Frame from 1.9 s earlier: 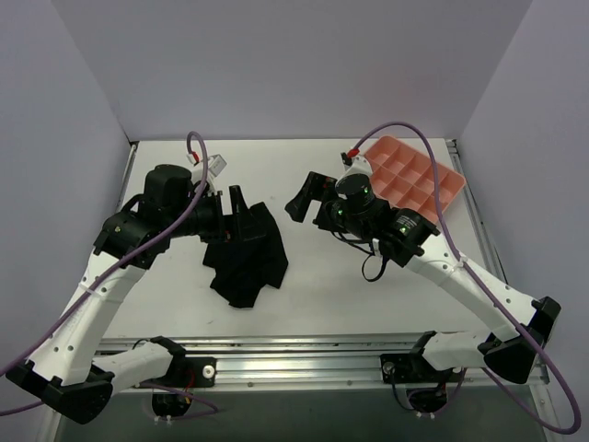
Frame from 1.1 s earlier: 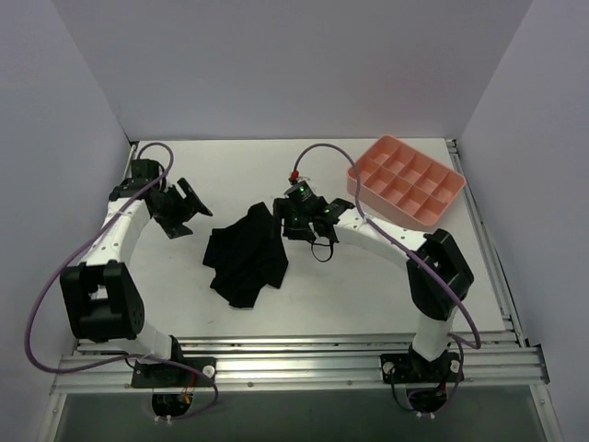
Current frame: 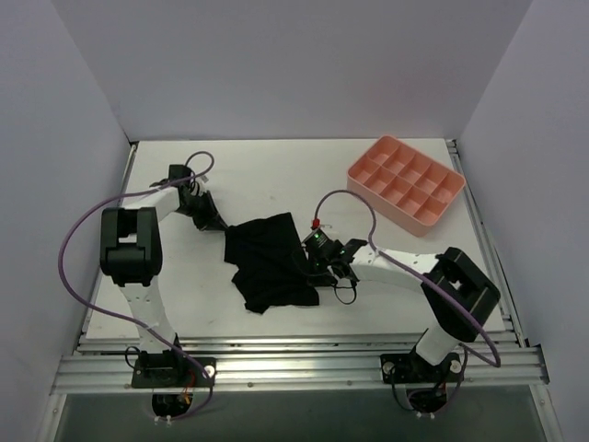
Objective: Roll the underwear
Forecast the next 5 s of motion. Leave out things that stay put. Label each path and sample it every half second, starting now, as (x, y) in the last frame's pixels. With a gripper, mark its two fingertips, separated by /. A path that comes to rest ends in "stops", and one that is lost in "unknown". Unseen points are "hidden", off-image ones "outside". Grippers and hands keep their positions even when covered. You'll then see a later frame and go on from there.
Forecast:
black underwear: (271, 262) (293, 262) (294, 262) (294, 262) (294, 252) (295, 242) (296, 247) (299, 266) (304, 271) stops
robot's left gripper: (228, 228)/(228, 228) (241, 214)/(253, 206) (253, 220)/(267, 213) (257, 219)/(268, 214) (261, 205)/(263, 205) (261, 193)/(261, 193) (270, 211)/(270, 211) (274, 250)/(275, 250) (274, 280)/(286, 280) (269, 273)/(286, 272) (268, 286)/(287, 283)
robot's right gripper: (310, 284)/(310, 284) (321, 260)/(335, 261) (318, 218)/(330, 219) (313, 212)/(319, 212) (320, 198)/(320, 198) (318, 186)/(318, 186) (328, 197)/(328, 197) (332, 240)/(332, 240) (344, 256)/(352, 257) (338, 258)/(347, 260) (337, 262)/(347, 264)

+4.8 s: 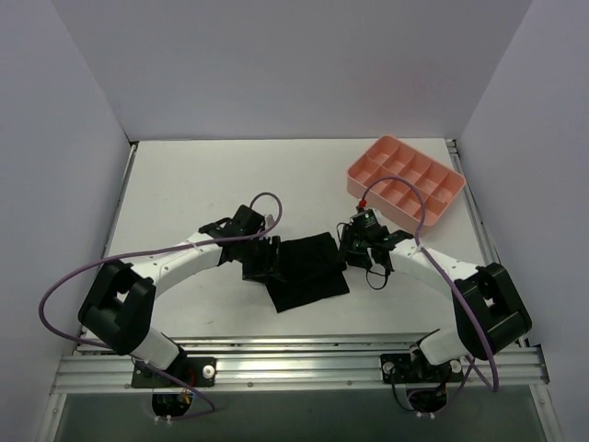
black underwear: (305, 272) (307, 273) (307, 274) (308, 276) (310, 284) (310, 291) stops
robot's left gripper: (268, 282)/(287, 279) (272, 289)/(290, 286) (281, 289)/(281, 289) (283, 281)/(283, 281) (278, 312)/(278, 312) (271, 310)/(285, 308) (275, 278)/(291, 277) (273, 319)/(290, 318) (272, 315)/(289, 314) (270, 254)/(288, 254) (270, 266)/(276, 267)
robot's right gripper: (338, 261)/(347, 263) (340, 269)/(348, 271) (344, 270)/(344, 270) (344, 259)/(344, 259) (355, 291)/(355, 291) (350, 292)/(357, 294) (345, 286)/(352, 289) (351, 302)/(358, 304) (351, 301)/(359, 304) (353, 307)/(359, 310) (348, 310)/(352, 312)

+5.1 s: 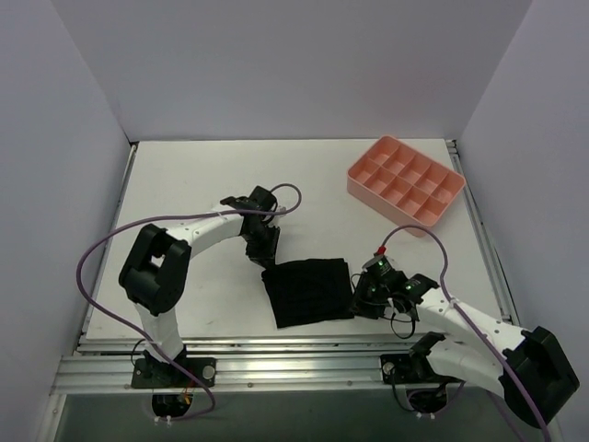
black underwear: (309, 292) (294, 293) (292, 293) (292, 293) (288, 292) (282, 282) (279, 274) (279, 274) (280, 275) stops
robot's left gripper: (270, 268)/(275, 269) (254, 300)/(254, 300) (246, 289)/(263, 284) (255, 287)/(268, 285) (261, 292)/(261, 292) (252, 293)/(252, 293) (250, 291)/(250, 291) (249, 291)/(249, 291) (248, 290)/(248, 290) (247, 286)/(255, 283) (246, 284)/(258, 280)
robot's right gripper: (347, 310)/(351, 312) (335, 277)/(340, 278) (316, 261)/(321, 262) (299, 314)/(304, 315) (308, 314)/(308, 314) (306, 289)/(306, 289) (295, 275)/(299, 275) (289, 287)/(294, 286) (302, 289)/(302, 289) (307, 291)/(312, 290) (300, 247)/(308, 246)

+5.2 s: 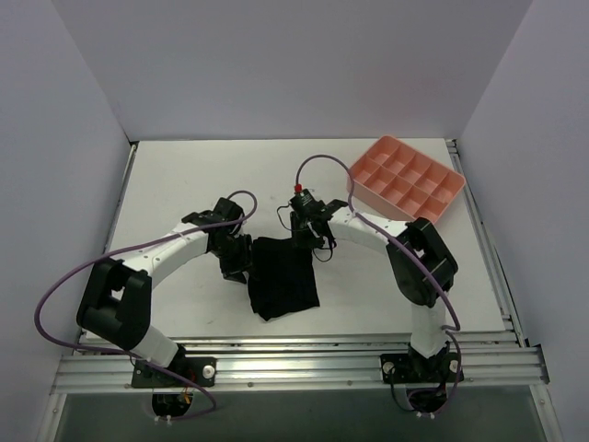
robot's left gripper: (246, 282)/(259, 278) (260, 238)/(273, 234) (293, 236)/(306, 233) (291, 244)/(303, 241) (297, 246)/(297, 246) (296, 240)/(297, 240) (288, 241)/(301, 238) (293, 246)/(294, 246) (292, 246)/(292, 246) (304, 249)/(304, 249) (302, 250)/(307, 249)
robot's right gripper: (296, 248)/(303, 248) (304, 237)/(308, 237) (317, 241)/(320, 242) (312, 247)/(315, 248) stops

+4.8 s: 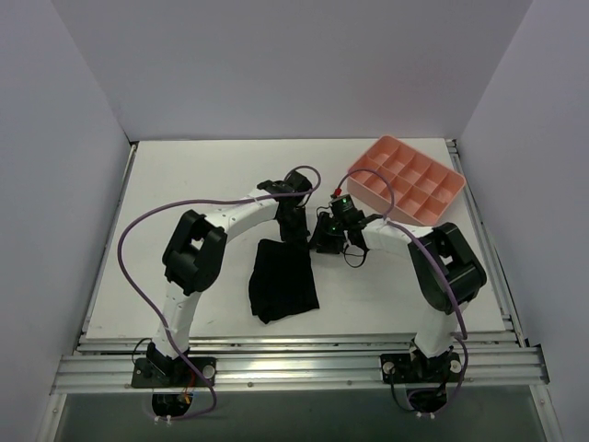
robot's left gripper: (303, 250)/(307, 249) (301, 250)/(308, 249) (296, 247)/(308, 245) (284, 240)/(296, 237) (295, 289)/(308, 288) (310, 290)/(310, 290) (313, 292)/(314, 292) (282, 255)/(297, 252) (252, 245)/(266, 242) (261, 247)/(262, 247) (258, 239)/(258, 239)
robot's right gripper: (309, 248)/(315, 250) (309, 244)/(316, 246) (308, 242)/(315, 244) (301, 242)/(308, 245) (302, 246)/(308, 248) (309, 248)/(309, 248) (310, 249)/(310, 249) (306, 247)/(310, 248) (308, 243)/(313, 244) (299, 283)/(301, 284) (315, 292)/(317, 292)

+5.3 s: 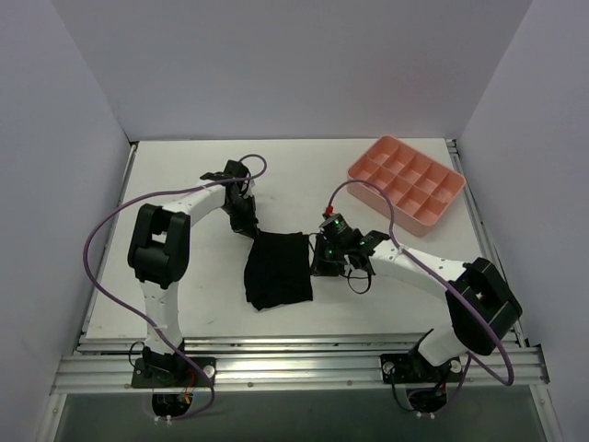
black underwear: (278, 270) (280, 271) (279, 270) (280, 271) (279, 272) (279, 272) (280, 273) (285, 278) (289, 283) (291, 286) (292, 286)
robot's left gripper: (258, 238)/(259, 238) (257, 240)/(257, 240) (255, 240)/(255, 240) (255, 242)/(255, 242) (253, 242)/(255, 242) (240, 227)/(254, 223) (234, 261)/(248, 255) (241, 268)/(255, 263) (281, 263)/(295, 264) (301, 305)/(316, 310) (304, 317)/(319, 322)
robot's right gripper: (311, 273)/(312, 274) (301, 282)/(302, 282) (303, 279)/(305, 280) (257, 275)/(258, 274) (249, 302)/(251, 302) (259, 260)/(272, 260) (291, 240)/(307, 242) (300, 242)/(304, 242) (326, 265)/(326, 265) stops

